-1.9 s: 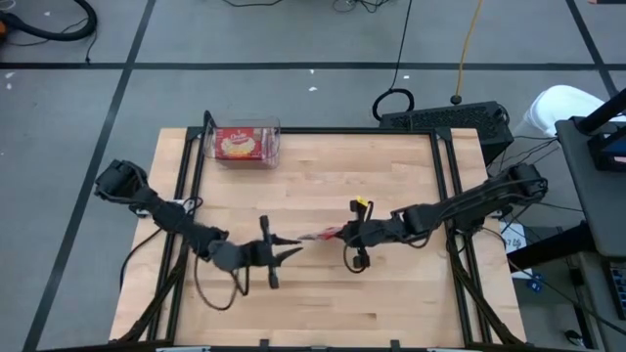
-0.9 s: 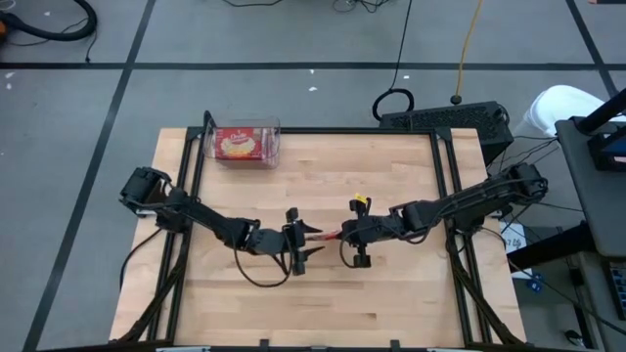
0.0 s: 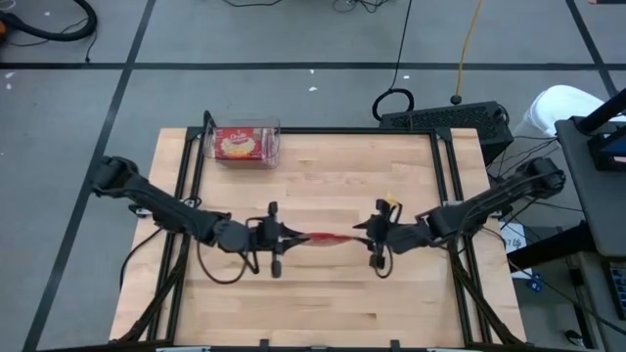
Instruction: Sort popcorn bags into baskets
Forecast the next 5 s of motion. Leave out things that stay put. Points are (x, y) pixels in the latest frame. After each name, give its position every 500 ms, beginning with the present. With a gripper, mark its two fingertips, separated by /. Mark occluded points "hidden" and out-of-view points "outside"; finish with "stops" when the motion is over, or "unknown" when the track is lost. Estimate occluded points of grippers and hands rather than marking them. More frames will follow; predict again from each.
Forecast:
red popcorn bag: (322, 239) (329, 234) (328, 233) (326, 229) (323, 225) (322, 227) (317, 226) (281, 196) (255, 170) (249, 159) (244, 148)
robot's left gripper: (310, 236)/(310, 238) (310, 232)/(310, 233) (313, 231)/(313, 234) (284, 203)/(288, 222) (324, 216)/(324, 235) (327, 216)/(328, 233) (325, 223)/(325, 224) (286, 201)/(285, 202) (244, 146)/(244, 147) (241, 133)/(241, 135) (240, 137)/(240, 140)
robot's right gripper: (352, 235)/(353, 226) (345, 246)/(344, 230) (344, 235)/(344, 233) (342, 228)/(342, 227) (342, 230)/(342, 229) (343, 232)/(343, 231) (343, 232)/(343, 231) (343, 235)/(346, 224) (344, 244)/(346, 232) (346, 249)/(347, 237) (346, 249)/(347, 237)

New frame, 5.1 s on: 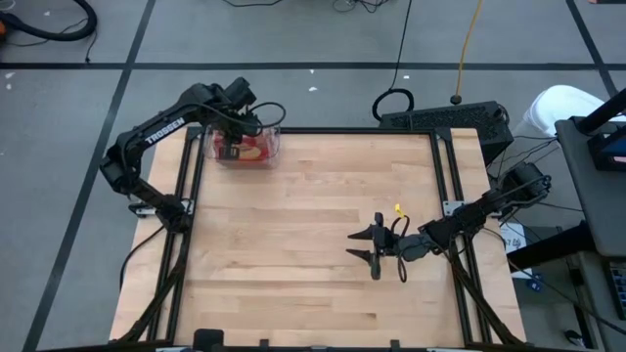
red popcorn bag: (243, 146) (244, 148) (242, 149) (239, 153) (241, 153) (242, 156) (245, 196) (247, 213) stops
robot's left gripper: (240, 137)/(240, 140) (230, 131)/(230, 134) (243, 140)/(243, 143) (242, 141)/(242, 144) (247, 141)/(248, 144) (243, 134)/(244, 137) (258, 164)/(259, 167) (248, 211)/(250, 213) (284, 219)/(285, 221) (279, 204)/(278, 214) (275, 213)/(271, 225)

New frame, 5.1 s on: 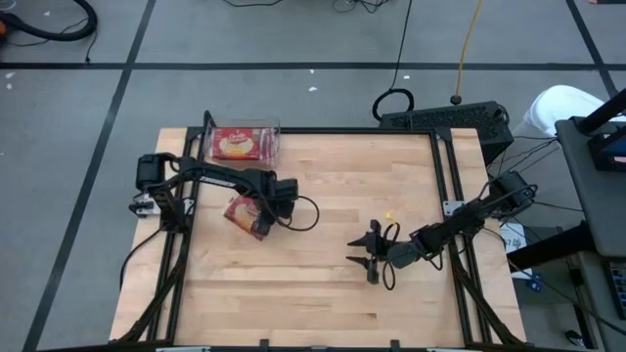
red popcorn bag: (248, 216) (266, 212) (297, 212) (317, 227) (315, 225) (311, 221) (307, 218) (294, 203) (253, 153) (240, 148) (243, 145)
robot's left gripper: (273, 217)/(270, 224) (286, 202)/(286, 202) (310, 195)/(310, 195) (324, 215)/(324, 216) (310, 213)/(313, 223) (292, 199)/(297, 221) (303, 212)/(305, 226) (285, 209)/(285, 212) (248, 153)/(248, 155) (228, 138)/(228, 140) (235, 129)/(235, 132)
robot's right gripper: (345, 257)/(347, 245) (344, 248)/(347, 238) (327, 229)/(334, 218) (320, 237)/(324, 226) (321, 226)/(322, 224) (314, 217)/(314, 217) (313, 217)/(313, 216) (313, 217)/(314, 211) (324, 227)/(326, 220) (335, 244)/(336, 236) (336, 246)/(336, 238)

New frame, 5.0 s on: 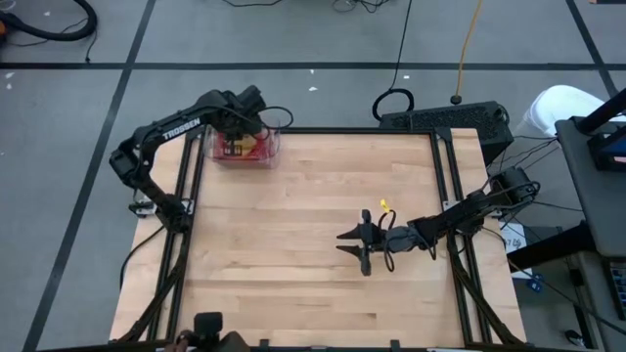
red popcorn bag: (243, 146) (243, 145) (243, 146) (242, 149) (241, 154) (240, 198) (240, 215) (242, 215) (257, 216) (275, 224) (278, 223)
robot's left gripper: (234, 129)/(234, 133) (236, 124)/(236, 128) (237, 124)/(237, 129) (235, 120)/(236, 131) (235, 119)/(237, 133) (231, 123)/(233, 134) (231, 175)/(233, 183) (239, 210)/(240, 218) (268, 217)/(271, 224) (257, 207)/(260, 214) (262, 216)/(266, 222)
robot's right gripper: (336, 246)/(336, 238) (336, 246)/(336, 238) (336, 247)/(337, 239) (336, 248)/(337, 240) (336, 248)/(337, 240) (336, 248)/(337, 240) (337, 248)/(337, 240) (329, 245)/(330, 237) (294, 242)/(296, 235) (295, 226)/(298, 220) (298, 226)/(303, 216)

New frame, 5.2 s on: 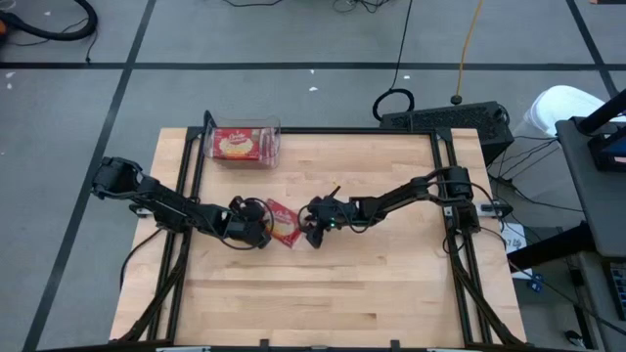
red popcorn bag: (280, 223) (279, 226) (278, 227) (277, 229) (278, 227) (273, 191) (266, 134) (268, 126) (269, 131) stops
robot's left gripper: (262, 216)/(266, 222) (268, 217)/(272, 224) (278, 200)/(281, 209) (277, 207)/(279, 229) (284, 223)/(284, 235) (282, 194)/(282, 197) (264, 118)/(266, 119) (263, 115)/(266, 116) (272, 120)/(275, 121) (262, 119)/(276, 122) (251, 112)/(260, 114)
robot's right gripper: (299, 229)/(304, 220) (300, 227)/(300, 226) (296, 213)/(296, 213) (293, 221)/(293, 221) (289, 224)/(289, 224) (309, 203)/(310, 199) (339, 205)/(342, 199) stops

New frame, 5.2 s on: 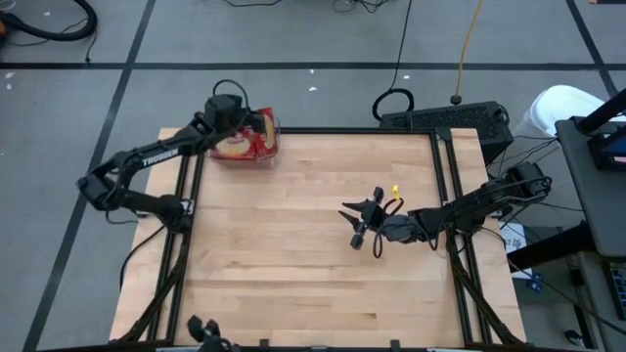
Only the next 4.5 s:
robot's left gripper: (251, 109)/(262, 111) (263, 116)/(274, 120) (266, 105)/(267, 105) (261, 113)/(262, 113) (266, 117)/(268, 117) (274, 124)/(278, 124) (262, 117)/(268, 118) (256, 118)/(274, 119) (265, 122)/(267, 122) (265, 129)/(268, 130)

